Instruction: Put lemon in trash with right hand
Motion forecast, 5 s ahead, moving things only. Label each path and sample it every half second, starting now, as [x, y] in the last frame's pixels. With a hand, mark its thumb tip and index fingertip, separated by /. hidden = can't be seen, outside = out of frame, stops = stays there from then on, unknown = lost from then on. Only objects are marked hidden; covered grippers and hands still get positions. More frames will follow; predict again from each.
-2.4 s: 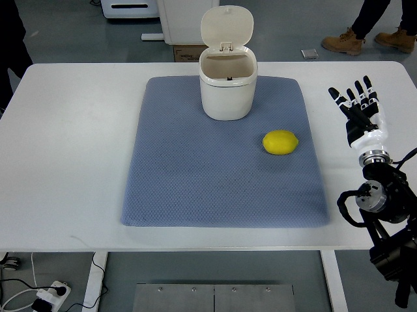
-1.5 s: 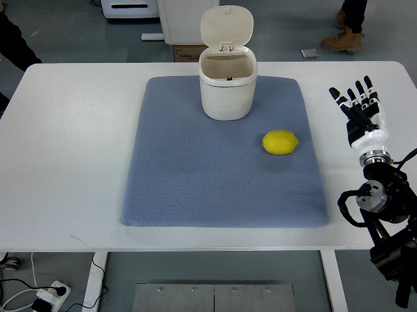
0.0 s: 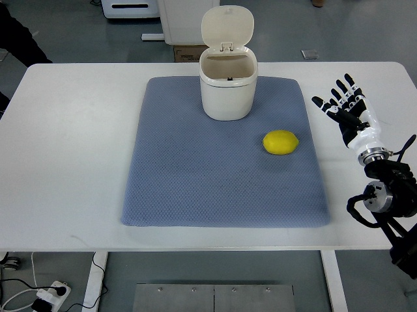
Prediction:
yellow lemon: [280, 142] [280, 142] [280, 142] [280, 142] [280, 142] [280, 142] [280, 142] [280, 142] [280, 142] [280, 143] [281, 130]
black and white robot hand: [313, 98]/[346, 75] [299, 114]/[326, 80] [284, 130]/[307, 86] [273, 142]/[292, 92] [266, 150]/[283, 99] [265, 154]/[280, 102] [266, 155]/[279, 106] [267, 158]/[279, 112] [270, 159]/[278, 122] [272, 157]/[276, 128] [273, 142]/[277, 116]

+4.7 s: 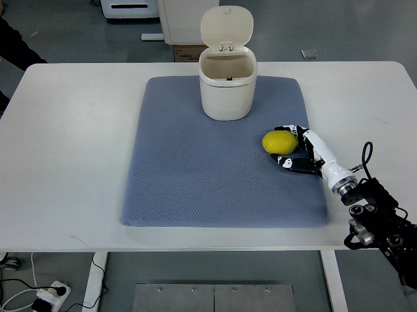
yellow lemon: [280, 143] [283, 121] [294, 83] [286, 53] [263, 37] [239, 41] [232, 49] [231, 51] hidden hidden hidden
black and white robot hand: [272, 155]/[275, 129] [274, 133]/[278, 107] [285, 96]/[290, 68] [277, 68]/[281, 38] [255, 54]/[255, 23] [234, 58]/[232, 26] [226, 65]/[225, 35] [225, 68]/[226, 32] [226, 75]/[234, 16] [235, 82]/[242, 21] [256, 88]/[263, 28]

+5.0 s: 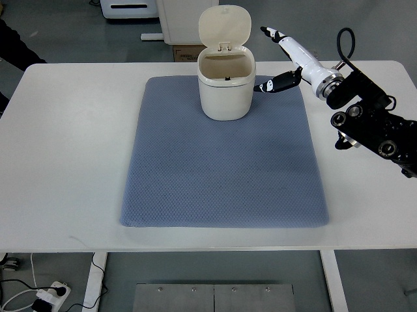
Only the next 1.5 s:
black and white robot hand: [255, 88]/[262, 28] [276, 85]/[297, 34] [293, 79]/[324, 47] [299, 73]/[327, 49]

